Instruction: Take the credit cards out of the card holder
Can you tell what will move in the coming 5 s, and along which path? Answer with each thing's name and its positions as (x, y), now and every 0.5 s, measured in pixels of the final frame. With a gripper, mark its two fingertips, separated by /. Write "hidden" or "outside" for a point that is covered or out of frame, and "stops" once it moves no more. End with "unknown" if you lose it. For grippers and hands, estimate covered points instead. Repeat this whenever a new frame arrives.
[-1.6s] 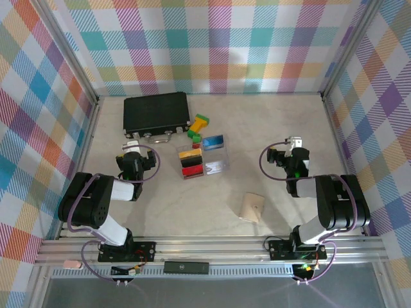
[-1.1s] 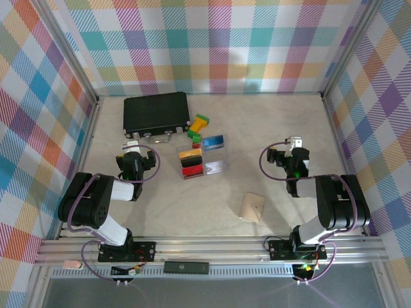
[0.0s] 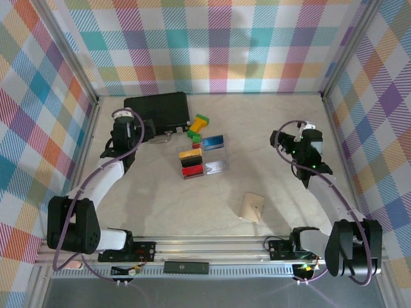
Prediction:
beige card holder: (252, 207) (252, 207) (252, 207) (252, 207) (252, 207) (252, 207) (252, 207) (244, 198) (232, 185) stops
clear acrylic organizer with cards: (203, 157) (203, 157) (203, 157) (204, 156) (209, 149) stops
robot's left gripper: (124, 130)/(146, 123) (157, 156)/(176, 149) (176, 166)/(193, 160) (183, 163)/(199, 158) (186, 153)/(203, 147) (179, 153)/(198, 148) (173, 154)/(192, 148) (175, 154)/(192, 149) (194, 170)/(209, 166) (212, 181)/(223, 179) (217, 188)/(226, 186)
robot's right gripper: (276, 133)/(297, 139) (256, 153)/(273, 163) (231, 162)/(246, 170) (222, 156)/(235, 163) (220, 149)/(233, 156) (235, 157)/(252, 164) (251, 200)/(267, 207) (242, 202)/(254, 207) (230, 182)/(243, 185) (233, 182)/(244, 184) (235, 186)/(244, 188)

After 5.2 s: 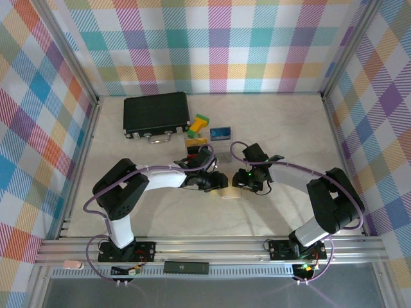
beige card holder: (231, 184) (233, 184) (233, 184) (232, 183) (228, 183) (224, 183) (214, 184) (204, 184) (205, 183) (209, 182) (211, 182)
robot's left gripper: (219, 188)/(227, 186) (222, 187)/(226, 186) (227, 182)/(227, 182) (225, 183)/(225, 183) (221, 184)/(221, 184) (214, 184)/(220, 183) (185, 170)/(202, 164) (169, 172)/(188, 165) (171, 168)/(189, 162) (187, 175)/(199, 172) (200, 181)/(207, 179)
robot's right gripper: (235, 186)/(243, 188) (235, 186)/(242, 188) (233, 183)/(244, 186) (233, 184)/(242, 187) (239, 183)/(245, 184) (239, 184)/(239, 184) (228, 176)/(228, 176) (218, 177)/(218, 177) (214, 171)/(214, 171) (224, 176)/(224, 176) (238, 183)/(238, 183)

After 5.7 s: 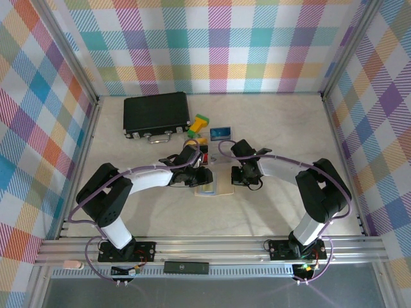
robot's right gripper: (238, 183)/(238, 183) (234, 171)/(241, 172) (223, 174)/(228, 175) (224, 181)/(230, 182) (224, 182)/(231, 183) (225, 182)/(230, 183) (225, 181)/(230, 182) (222, 181)/(228, 182) (221, 184)/(227, 186) stops

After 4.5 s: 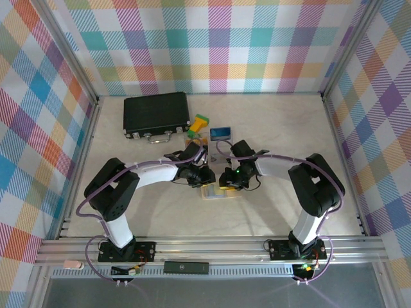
robot's left gripper: (210, 183)/(214, 182) (208, 182)/(213, 180) (207, 183)/(213, 181) (209, 184)/(214, 183) (212, 185)/(216, 183) (216, 183)/(222, 181) (229, 181)/(237, 178) (230, 179)/(239, 176) (233, 179)/(241, 176) (229, 178)/(238, 176) (205, 181)/(212, 179)
robot's right gripper: (221, 187)/(226, 189) (222, 187)/(226, 189) (222, 187)/(226, 189) (222, 187)/(226, 189) (222, 186)/(227, 187) (230, 176)/(237, 178) (240, 166)/(247, 169) (241, 168)/(248, 170) (242, 169)/(248, 171) (244, 171)/(250, 174) (230, 173)/(234, 175)

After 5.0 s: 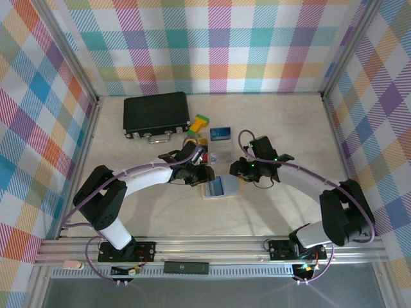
robot's right gripper: (230, 173)/(234, 175) (222, 179)/(225, 181) (222, 183)/(225, 184) (221, 184)/(223, 185) (222, 184)/(223, 184) (223, 184)/(223, 184) stops

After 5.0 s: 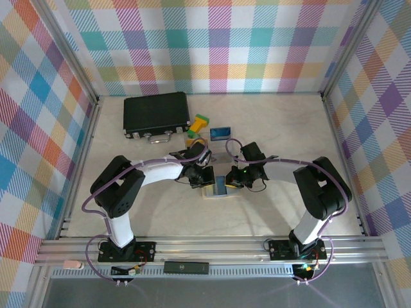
blue credit card: (220, 185) (220, 185) (221, 185) (223, 182) (228, 174) (232, 167) (222, 148) (220, 138) (220, 135) (218, 135) (214, 137)
robot's left gripper: (211, 184)/(212, 183) (211, 183)/(212, 183) (210, 183)/(211, 183) (210, 183)/(211, 183) (210, 183)/(211, 182) (207, 170)/(215, 168) (210, 147)/(219, 139) (215, 137)/(218, 132) (206, 139)/(212, 133) (212, 139)/(214, 137) (209, 138)/(209, 138)
robot's right gripper: (225, 185)/(226, 185) (226, 184)/(226, 184) (226, 183)/(229, 184) (224, 184)/(228, 186) (231, 182)/(232, 182) (236, 167)/(237, 167) (227, 147)/(227, 147) (225, 137)/(225, 137) (225, 136)/(225, 136) (224, 136)/(224, 136) (227, 134)/(232, 139)

